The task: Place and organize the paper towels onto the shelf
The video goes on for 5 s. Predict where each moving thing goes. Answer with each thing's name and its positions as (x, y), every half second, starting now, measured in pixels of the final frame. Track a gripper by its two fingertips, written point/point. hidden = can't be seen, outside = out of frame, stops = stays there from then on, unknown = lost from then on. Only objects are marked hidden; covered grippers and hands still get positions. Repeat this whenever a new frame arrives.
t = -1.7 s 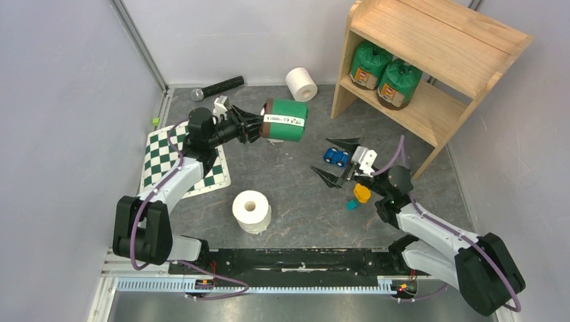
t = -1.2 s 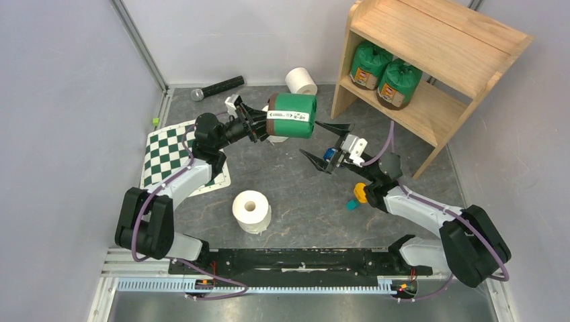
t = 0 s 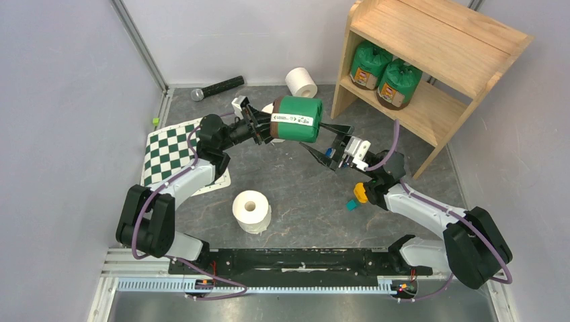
green wrapped paper towel roll: (297, 119) (297, 121) (304, 130) (324, 133) (360, 122) (396, 114) (422, 110) (428, 111) (431, 111) (431, 109) (430, 107)
robot's left gripper: (288, 125)/(287, 118) (289, 126)/(287, 119) (293, 137)/(290, 121) (286, 153)/(292, 136) (256, 149)/(274, 141) (241, 152)/(262, 147) (238, 165)/(259, 160) stops
robot's right gripper: (300, 142)/(310, 122) (301, 139)/(307, 126) (305, 149)/(309, 139) (321, 151)/(326, 144) (355, 124)/(364, 120) (382, 120)/(392, 119) (405, 111)/(414, 112) (414, 111)/(423, 113) (419, 105)/(427, 107) (417, 96)/(429, 100) (411, 84)/(434, 91)

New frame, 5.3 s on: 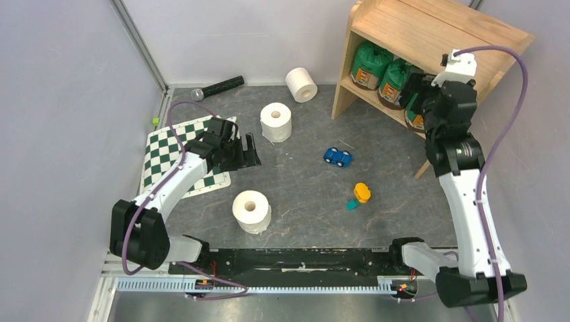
white paper towel roll: (252, 212) (252, 212) (252, 212) (252, 212) (252, 212) (252, 212) (252, 212) (254, 210) (260, 204) (269, 186) (277, 166)
robot's left gripper: (238, 168)/(260, 164) (237, 164)/(259, 160) (237, 165)/(258, 160) (236, 165)/(258, 161) (234, 164)/(256, 159) (222, 188)/(246, 184) (226, 208)/(248, 205) (234, 208)/(252, 205) (244, 204)/(254, 203) (256, 183)/(265, 182) (263, 163)/(273, 162)
robot's right gripper: (406, 85)/(439, 91) (385, 117)/(416, 118) (386, 121)/(415, 123) (387, 116)/(416, 118) (377, 115)/(405, 111) (346, 158)/(365, 145) (337, 168)/(354, 155) (330, 177)/(346, 166) (313, 185)/(329, 174) (287, 171)/(304, 161) (289, 176)/(307, 159)

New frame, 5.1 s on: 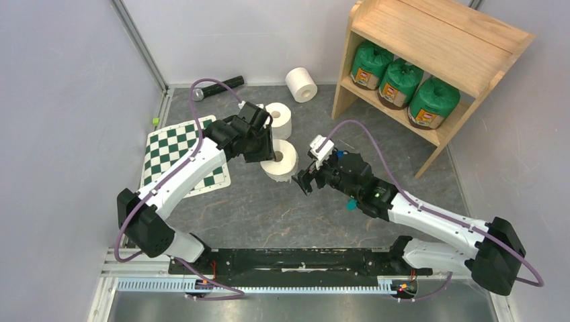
white paper towel roll: (280, 160) (279, 160) (277, 158) (277, 156) (285, 145) (314, 88) (352, 55) (383, 28) (395, 22) (399, 21) (406, 22)
robot's left gripper: (264, 160)/(274, 158) (263, 160)/(273, 158) (262, 158)/(272, 157) (262, 155)/(272, 154) (244, 141)/(270, 136) (227, 141)/(255, 140) (226, 152)/(254, 154) (222, 165)/(248, 169) stops
robot's right gripper: (292, 175)/(310, 155) (276, 142)/(297, 127) (279, 153)/(297, 141) (281, 148)/(289, 143) (289, 139)/(296, 135) (321, 81)/(331, 78) (363, 48)/(374, 45) (397, 20)/(409, 18) (409, 15)/(422, 15) (413, 13)/(425, 14) (421, 14)/(433, 15)

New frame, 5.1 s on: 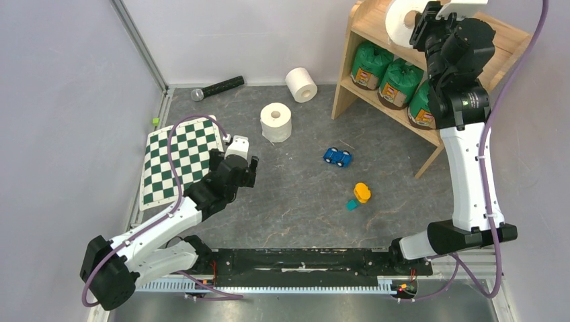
white paper towel roll: (408, 22) (406, 24) (406, 23) (405, 20) (404, 17) (404, 13) (402, 11) (396, 9) stops
robot's left gripper: (222, 164)/(248, 169) (222, 164)/(248, 169) (222, 164)/(248, 169) (222, 165)/(248, 169) (222, 165)/(248, 169) (223, 165)/(249, 169) (224, 164)/(250, 169) (224, 164)/(250, 169) (226, 164)/(252, 169) (242, 141)/(267, 145) (246, 115)/(269, 115)
robot's right gripper: (423, 14)/(436, 14) (421, 17)/(434, 18) (417, 14)/(438, 15) (416, 8)/(446, 9) (418, 2)/(459, 3) (419, 10)/(460, 9) (396, 20)/(430, 16) (382, 20)/(413, 12) (391, 40)/(424, 33) (378, 102)/(407, 94) (359, 147)/(384, 136)

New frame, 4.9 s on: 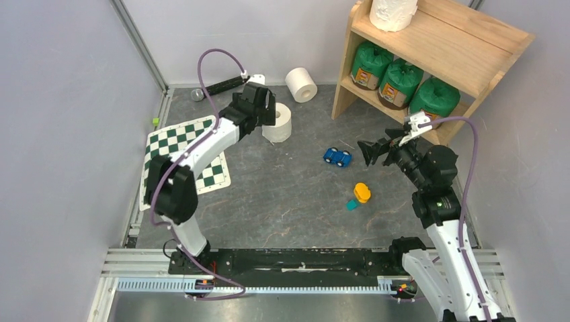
white paper towel roll: (276, 122) (276, 123) (273, 125) (280, 141) (287, 153) (288, 159) (285, 160) (284, 160) (285, 160) (291, 164) (294, 179)
robot's left gripper: (246, 115)/(269, 116) (254, 117)/(275, 115) (260, 119)/(271, 119) (265, 130)/(277, 132) (276, 142)/(287, 147) (275, 143)/(286, 151) (276, 143)/(285, 152) (278, 144)/(286, 154) (278, 142)/(287, 153) (273, 131)/(288, 150) (275, 134)/(291, 151)
robot's right gripper: (359, 140)/(384, 129) (360, 156)/(385, 145) (361, 159)/(385, 149) (340, 166)/(360, 152) (308, 173)/(323, 150) (294, 174)/(308, 147) (290, 174)/(303, 147) (288, 175)/(301, 148) (289, 173)/(301, 148) (291, 169)/(304, 144) (293, 162)/(303, 145)

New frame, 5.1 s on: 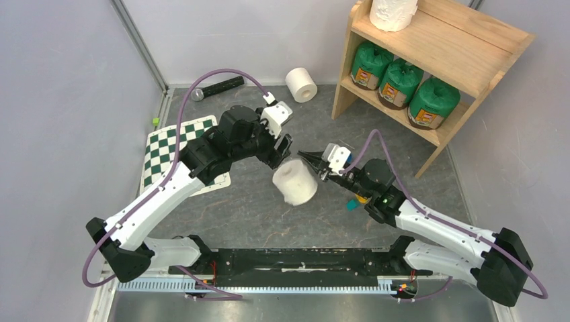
white paper towel roll: (295, 181) (309, 191) (311, 193) (311, 193) (311, 193) (312, 192) (318, 176) (342, 112) (393, 68) (408, 37) (431, 26)
robot's left gripper: (273, 135)/(289, 152) (249, 150)/(267, 156) (251, 164)/(269, 169) (233, 167)/(256, 174) (221, 161)/(245, 168) (222, 159)/(246, 167) (228, 156)/(253, 165) (232, 156)/(257, 167) (231, 156)/(256, 167) stops
robot's right gripper: (298, 152)/(298, 152) (294, 168)/(308, 149) (312, 178)/(332, 165) (314, 186)/(333, 176) (313, 180)/(331, 171) (317, 184)/(328, 180) (324, 172)/(329, 171) (360, 105)/(368, 105) (413, 68)/(424, 70) (425, 34)/(436, 35) (446, 23)/(456, 25)

